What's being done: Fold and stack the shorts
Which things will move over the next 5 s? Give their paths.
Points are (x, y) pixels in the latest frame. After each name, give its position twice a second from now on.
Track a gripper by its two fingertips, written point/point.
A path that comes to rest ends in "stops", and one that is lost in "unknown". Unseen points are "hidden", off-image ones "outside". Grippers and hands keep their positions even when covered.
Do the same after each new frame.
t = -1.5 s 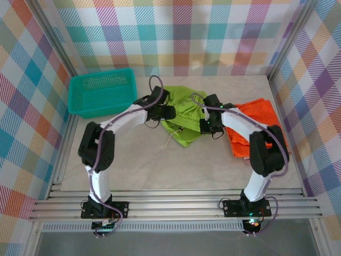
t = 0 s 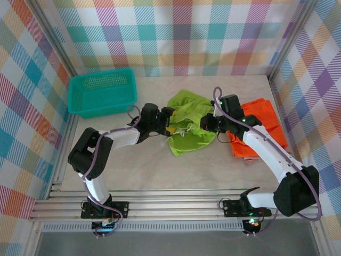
lime green shorts: (191, 122) (176, 114) (162, 106) (136, 105) (148, 116) (173, 124) (180, 126) (180, 126) (180, 126) (180, 126) (179, 124)
robot's left gripper: (174, 127)/(176, 113) (174, 117)/(174, 116) (153, 74)/(153, 74) (115, 61)/(115, 60) (146, 50)/(146, 50) (188, 85)/(206, 87) (133, 94)/(152, 89) (111, 126)/(127, 116) (125, 132)/(137, 125) (137, 130)/(141, 127) (142, 89)/(143, 89)
robot's right gripper: (200, 124)/(201, 124) (200, 125)/(201, 125) (182, 129)/(183, 129) (125, 132)/(126, 132) (166, 120)/(166, 120) (198, 143)/(207, 151) (190, 135)/(207, 138) (179, 137)/(194, 139) (180, 139)/(195, 140) (184, 143)/(199, 144) (189, 149)/(205, 150)

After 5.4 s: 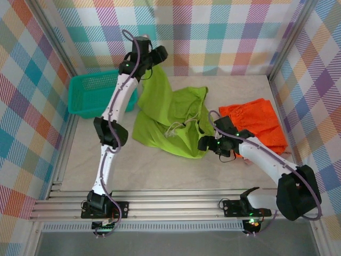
lime green shorts: (169, 118) (172, 118) (172, 118) (172, 118) (173, 118) (170, 115) (170, 120) (172, 131) (172, 131) (172, 130) (173, 125)
robot's left gripper: (153, 57)/(163, 52) (136, 98)/(154, 92) (129, 141)/(142, 134) (136, 140)/(144, 136) (138, 137)/(138, 137) (136, 119)/(136, 119) (109, 108)/(126, 102) (118, 152)/(132, 144) (117, 155)/(129, 149) (122, 153)/(125, 152) (116, 121)/(116, 121)
robot's right gripper: (201, 147)/(216, 151) (197, 133)/(211, 136) (199, 133)/(207, 133) (201, 134)/(205, 134) (200, 134)/(204, 134) (203, 127)/(205, 127) (210, 130)/(212, 131) (210, 143)/(212, 143) (209, 142)/(211, 143) (209, 142)/(211, 143) (213, 138)/(215, 138)

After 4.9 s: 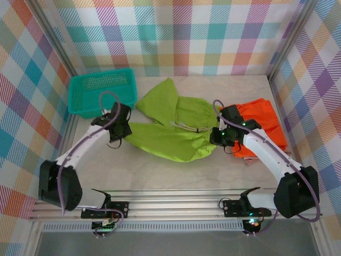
lime green shorts: (174, 125) (170, 125) (171, 127) (169, 127) (165, 123) (161, 120) (157, 125) (161, 136) (167, 139) stops
robot's left gripper: (120, 133)/(120, 133) (112, 114)/(124, 111) (117, 144)/(130, 137) (114, 158)/(123, 151) (119, 158)/(122, 156) (111, 126)/(111, 126) (94, 110)/(94, 110) (112, 129)/(112, 129) (119, 130)/(132, 121) (101, 133)/(111, 116) (117, 155)/(118, 144)
robot's right gripper: (212, 140)/(214, 141) (214, 138)/(217, 138) (213, 141)/(215, 141) (212, 142)/(213, 142) (212, 142)/(214, 142) (213, 132)/(215, 133) (217, 121)/(219, 122) (214, 141)/(216, 142) (212, 138)/(214, 139) (208, 134)/(210, 135) (207, 134)/(209, 135)

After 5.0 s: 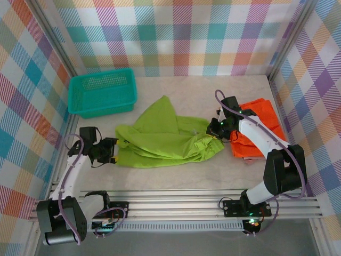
lime green shorts: (166, 138) (166, 138) (166, 138) (163, 126) (158, 111) (156, 93) (148, 68) (155, 124) (158, 124) (162, 123) (165, 123)
robot's left gripper: (118, 155)/(119, 144) (121, 150)/(122, 142) (123, 148)/(123, 144) (110, 124)/(110, 124) (90, 92)/(90, 91) (84, 70)/(84, 69) (68, 60)/(68, 60) (92, 123)/(92, 123) (90, 124)/(90, 124) (108, 95)/(108, 95) (118, 87)/(123, 80)
robot's right gripper: (207, 134)/(209, 135) (207, 134)/(209, 135) (207, 134)/(209, 135) (211, 128)/(213, 129) (219, 98)/(221, 99) (209, 64)/(210, 65) (219, 54)/(220, 54) (217, 119)/(217, 119) (218, 134)/(219, 134) (220, 120)/(220, 121) (221, 108)/(228, 116)

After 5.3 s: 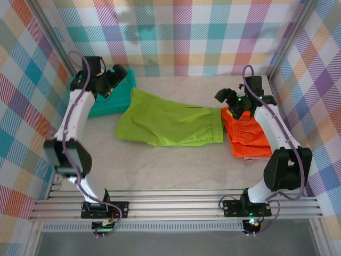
lime green shorts: (166, 122) (166, 122) (167, 124) (163, 131) (159, 138) (156, 144) stops
robot's left gripper: (113, 88)/(125, 74) (141, 126)/(154, 116) (140, 135)/(152, 125) (120, 156)/(134, 143) (125, 152)/(138, 140) (123, 152)/(135, 139) (135, 145)/(147, 134) (137, 156)/(150, 145) (134, 144)/(148, 134) (134, 156)/(149, 147) (135, 157)/(149, 147)
robot's right gripper: (216, 99)/(226, 110) (193, 128)/(205, 136) (194, 137)/(207, 144) (188, 123)/(200, 130) (181, 136)/(193, 142) (188, 139)/(199, 147) (187, 112)/(198, 119) (190, 120)/(201, 129) (203, 122)/(216, 129) (203, 143)/(217, 149) (197, 142)/(209, 146)

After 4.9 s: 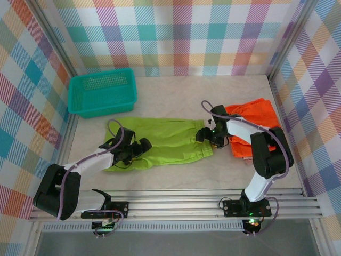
lime green shorts: (155, 143) (154, 143) (162, 139) (181, 130) (187, 127) (177, 133) (171, 135) stops
robot's left gripper: (135, 157)/(149, 147) (134, 156)/(148, 146) (128, 146)/(142, 136) (128, 148)/(142, 138) (133, 149)/(147, 138) (135, 152)/(149, 141) (127, 146)/(139, 134) (139, 139)/(150, 129) (150, 140)/(154, 136) (148, 141)/(150, 140) (152, 126)/(163, 117)
robot's right gripper: (198, 141)/(210, 145) (200, 143)/(204, 144) (207, 128)/(208, 128) (226, 104)/(228, 103) (212, 99)/(213, 98) (185, 113)/(186, 112) (148, 130)/(162, 126) (170, 126)/(184, 130) (172, 139)/(185, 145) (179, 142)/(192, 148) (191, 126)/(206, 129)

